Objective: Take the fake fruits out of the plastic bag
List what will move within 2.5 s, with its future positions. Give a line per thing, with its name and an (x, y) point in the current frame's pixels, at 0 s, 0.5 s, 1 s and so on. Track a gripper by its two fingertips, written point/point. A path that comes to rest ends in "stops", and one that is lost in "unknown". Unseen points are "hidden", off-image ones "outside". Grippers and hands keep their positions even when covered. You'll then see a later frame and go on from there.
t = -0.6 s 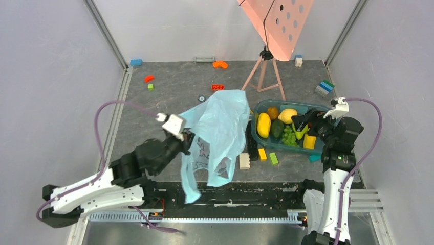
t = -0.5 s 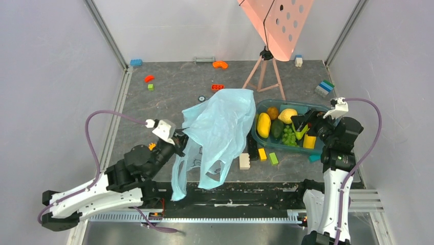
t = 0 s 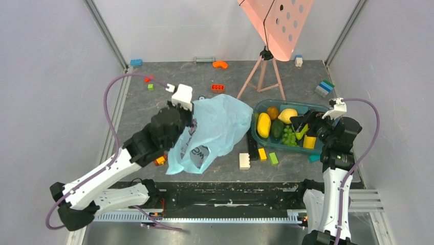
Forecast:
light blue plastic bag: (211, 132) (186, 113) (176, 107) (173, 106) stops
robot's left gripper: (193, 104)/(193, 104) (165, 103)/(186, 103) (170, 121)/(189, 122) (163, 126)/(183, 127) (154, 110)/(176, 111) (154, 111)/(175, 112)
robot's right gripper: (291, 117)/(306, 119) (287, 119)/(302, 120) (282, 122)/(297, 123) (280, 124)/(296, 124) stops

